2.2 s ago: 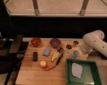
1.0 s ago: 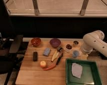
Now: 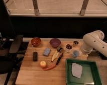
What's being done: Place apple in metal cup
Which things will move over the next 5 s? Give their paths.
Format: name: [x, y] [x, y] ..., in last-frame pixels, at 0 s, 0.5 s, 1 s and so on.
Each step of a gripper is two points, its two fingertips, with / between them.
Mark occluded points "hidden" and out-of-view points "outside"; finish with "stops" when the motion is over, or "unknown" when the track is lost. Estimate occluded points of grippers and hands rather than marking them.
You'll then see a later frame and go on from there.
robot's right gripper: [82, 60]/[80, 50] [78, 61]/[74, 51] [69, 63]/[63, 54] [69, 63]/[63, 54] [61, 64]/[56, 55] [53, 65]/[48, 56] [51, 65]/[46, 56] [50, 66]/[45, 57] [47, 67]/[43, 59] [45, 68]/[40, 60] [44, 67]/[41, 63]

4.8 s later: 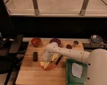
red-yellow apple: [43, 64] [44, 63] [44, 59] [45, 54] [47, 49] [52, 45] [60, 42] [62, 41] [64, 41] [69, 39] [73, 37]
robot's right gripper: [44, 68]/[40, 62] [43, 64]/[42, 63] [44, 57]/[43, 56] [45, 51]/[45, 50] [45, 51]/[45, 50] [52, 46]/[52, 45] [61, 42]/[61, 42] [62, 42]/[62, 41] [64, 41]/[64, 41] [71, 39]/[71, 38] [73, 38]/[73, 37]

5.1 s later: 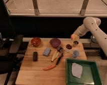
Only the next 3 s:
red-yellow apple: [74, 37] [74, 37] [78, 38] [78, 38] [78, 38] [78, 39] [77, 41]
robot's right gripper: [73, 38]/[73, 37] [74, 38]/[74, 37] [78, 39]/[78, 38] [77, 39]/[78, 38] [78, 39]/[79, 37] [76, 42]/[79, 36] [75, 44]/[78, 38]

